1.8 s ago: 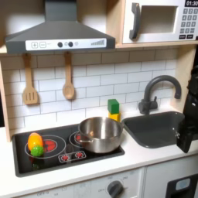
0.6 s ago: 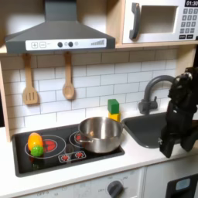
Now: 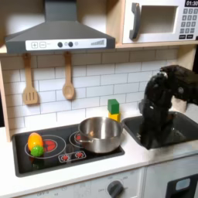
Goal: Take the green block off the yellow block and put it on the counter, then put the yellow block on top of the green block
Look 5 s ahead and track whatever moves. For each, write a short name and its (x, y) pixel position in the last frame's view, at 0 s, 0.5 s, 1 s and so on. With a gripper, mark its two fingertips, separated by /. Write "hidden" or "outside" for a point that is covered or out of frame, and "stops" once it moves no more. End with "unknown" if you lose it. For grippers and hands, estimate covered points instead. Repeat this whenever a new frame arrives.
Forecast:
gripper: (147, 147)/(157, 142) (138, 134)/(139, 133) (123, 120)/(123, 120) (109, 105)/(109, 105) (102, 94)/(102, 94) (94, 81)/(94, 81) (86, 69)/(86, 69) (81, 61)/(81, 61) (76, 55)/(76, 55) (73, 53)/(73, 53) (73, 49)/(73, 49)

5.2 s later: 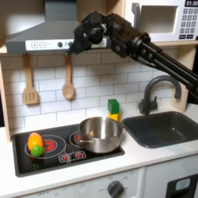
gripper: (73, 48)/(73, 48) (67, 42)/(67, 42) (64, 41)/(64, 41) (65, 44)/(65, 44) (72, 51)/(72, 51) (101, 72)/(101, 72) (121, 96)/(121, 96) (131, 113)/(131, 113) (148, 121)/(148, 121) (167, 129)/(168, 129) (166, 133)/(178, 131)

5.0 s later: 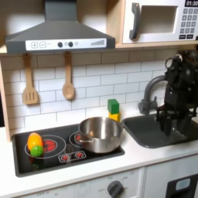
gripper: (166, 133)/(178, 131) (163, 133)/(180, 129) (162, 133)/(179, 130) (161, 132)/(178, 129) (153, 125)/(170, 121) (140, 103)/(157, 99) (135, 79)/(151, 75) (135, 69)/(151, 66) (134, 56)/(151, 53) (132, 48)/(148, 45) (128, 47)/(144, 43)

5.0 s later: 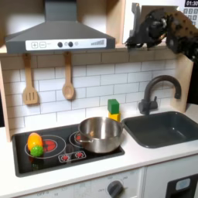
gripper: (128, 47)/(144, 43) (126, 41)/(142, 37) (126, 36)/(142, 32) (125, 37)/(140, 33) (129, 36)/(135, 35) (131, 35)/(134, 35) (126, 37)/(139, 34) (126, 37)/(142, 34) (130, 46)/(146, 42) (132, 63)/(148, 60) (135, 88)/(150, 84)

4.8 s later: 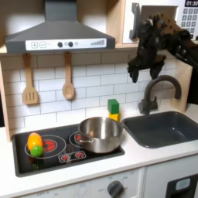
gripper: (133, 78)/(148, 75) (140, 98)/(156, 95) (148, 120)/(165, 116) (155, 136)/(172, 133) (159, 139)/(176, 136) (159, 139)/(176, 136) (155, 135)/(172, 132) (141, 127)/(157, 123) (126, 126)/(141, 122) (114, 128)/(129, 124) (104, 129)/(119, 125)

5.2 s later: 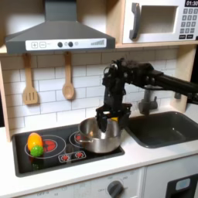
stainless steel pot: (101, 135) (102, 135) (103, 136) (102, 136) (99, 137) (94, 138) (87, 138) (81, 138) (72, 139) (70, 139) (69, 140)
gripper: (102, 130)/(117, 127) (99, 136)/(114, 133) (98, 142)/(113, 138) (92, 143)/(107, 139) (82, 141)/(96, 136) (78, 141)/(92, 136) (70, 140)/(85, 135) (63, 140)/(77, 135) (54, 138)/(68, 133) (52, 137)/(66, 132) (61, 132)/(75, 127)

